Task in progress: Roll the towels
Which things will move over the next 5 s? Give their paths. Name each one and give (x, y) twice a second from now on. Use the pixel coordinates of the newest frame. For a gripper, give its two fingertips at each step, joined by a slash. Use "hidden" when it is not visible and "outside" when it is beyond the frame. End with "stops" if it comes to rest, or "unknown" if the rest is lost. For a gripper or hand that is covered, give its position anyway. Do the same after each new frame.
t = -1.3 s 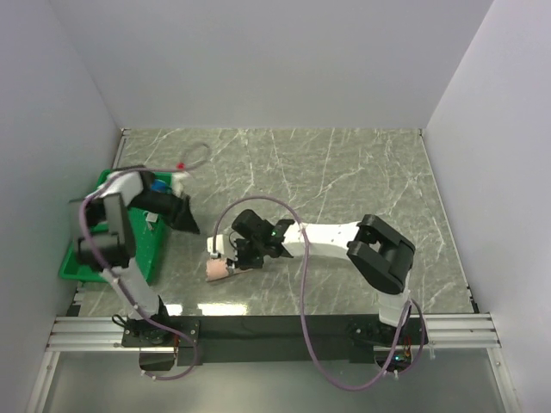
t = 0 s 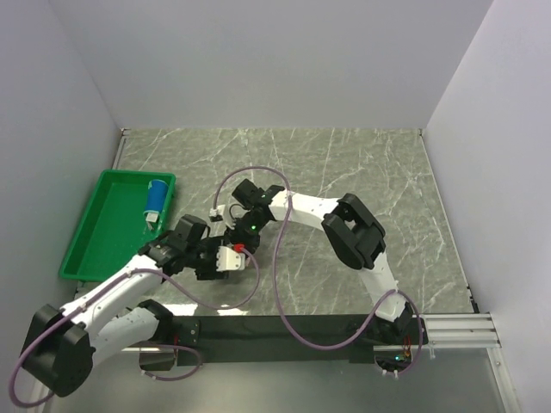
pink rolled towel: (229, 266) hidden hidden (165, 214) (123, 197) (128, 196) (136, 196) stops
robot's left gripper: (223, 251)/(222, 271) (227, 250)/(227, 264) (228, 256)/(228, 262) (164, 211)/(168, 214) (107, 199)/(112, 199) (129, 197)/(133, 197) (139, 198)/(143, 198) (140, 198)/(145, 197) (138, 201)/(149, 198) (136, 201)/(150, 198) (126, 193)/(150, 189)
robot's right gripper: (239, 262)/(239, 259) (238, 262)/(239, 260) (242, 258)/(245, 254) (282, 207)/(290, 203) (284, 213)/(293, 210) (287, 212)/(297, 209) stops

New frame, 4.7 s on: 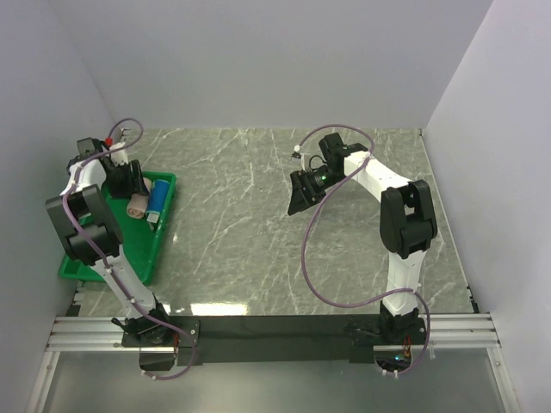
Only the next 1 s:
robot's left gripper: (133, 196)/(149, 193) (115, 166)/(142, 164) (189, 156)/(215, 168)
robot's right gripper: (289, 213)/(299, 210) (292, 211)/(304, 206) (337, 189)/(354, 183)

